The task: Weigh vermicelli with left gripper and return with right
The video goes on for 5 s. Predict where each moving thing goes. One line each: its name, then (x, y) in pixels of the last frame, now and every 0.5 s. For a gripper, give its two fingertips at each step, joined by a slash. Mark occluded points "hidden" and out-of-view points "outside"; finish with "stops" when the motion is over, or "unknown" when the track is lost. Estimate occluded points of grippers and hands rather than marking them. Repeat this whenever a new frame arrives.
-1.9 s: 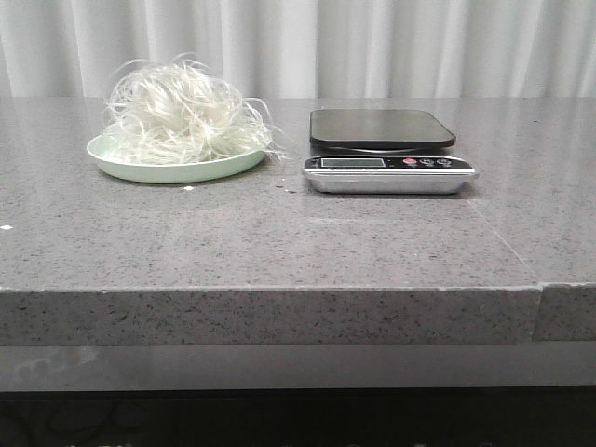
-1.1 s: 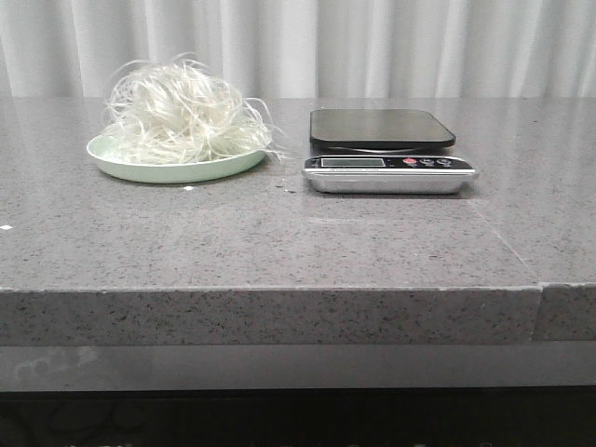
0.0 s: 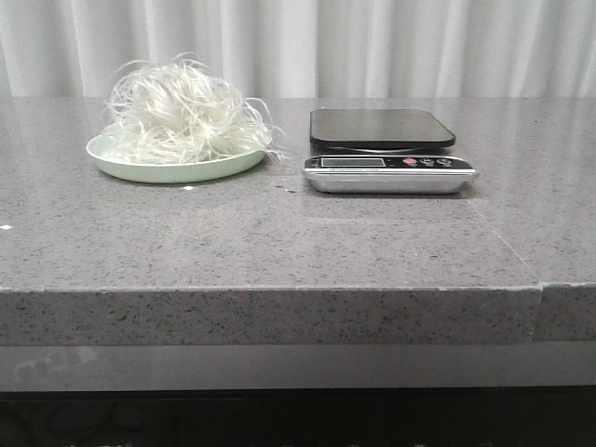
white vermicelli bundle: (184, 116) (184, 116) (184, 116) (184, 116) (184, 116) (186, 117) (187, 118) (224, 83) (282, 26) (333, 27) (381, 66)
left gripper: outside outside outside outside (53, 63)/(128, 69) (87, 80)/(143, 83) (129, 100)/(161, 100) outside outside outside outside

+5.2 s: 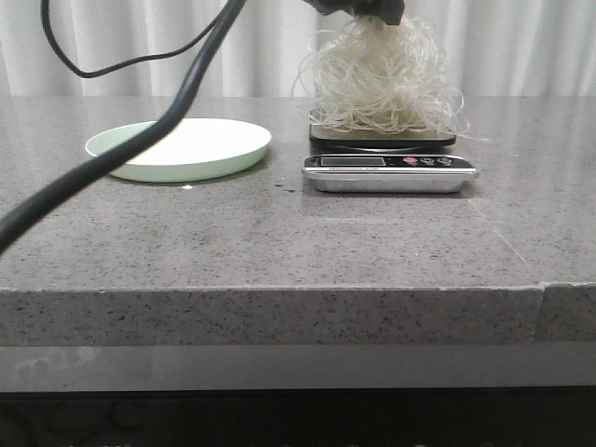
white vermicelli bundle: (382, 80) (372, 82) (366, 84) (366, 84) (366, 84) (366, 84) (366, 84) (365, 85) (364, 89) (346, 73) (323, 50)
right gripper: outside outside outside outside outside outside outside (375, 37)/(437, 26) (334, 73)/(391, 55) outside outside

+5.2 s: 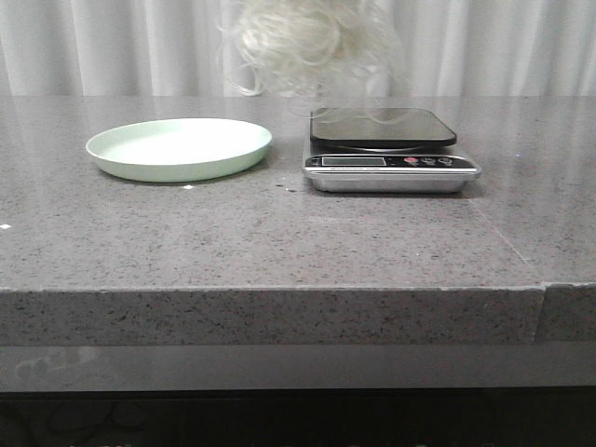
white vermicelli bundle: (312, 39) (159, 64) (167, 108) (169, 116) stops
right gripper: outside (146, 16)/(168, 14) (142, 49)/(199, 47) outside outside outside outside outside outside outside outside

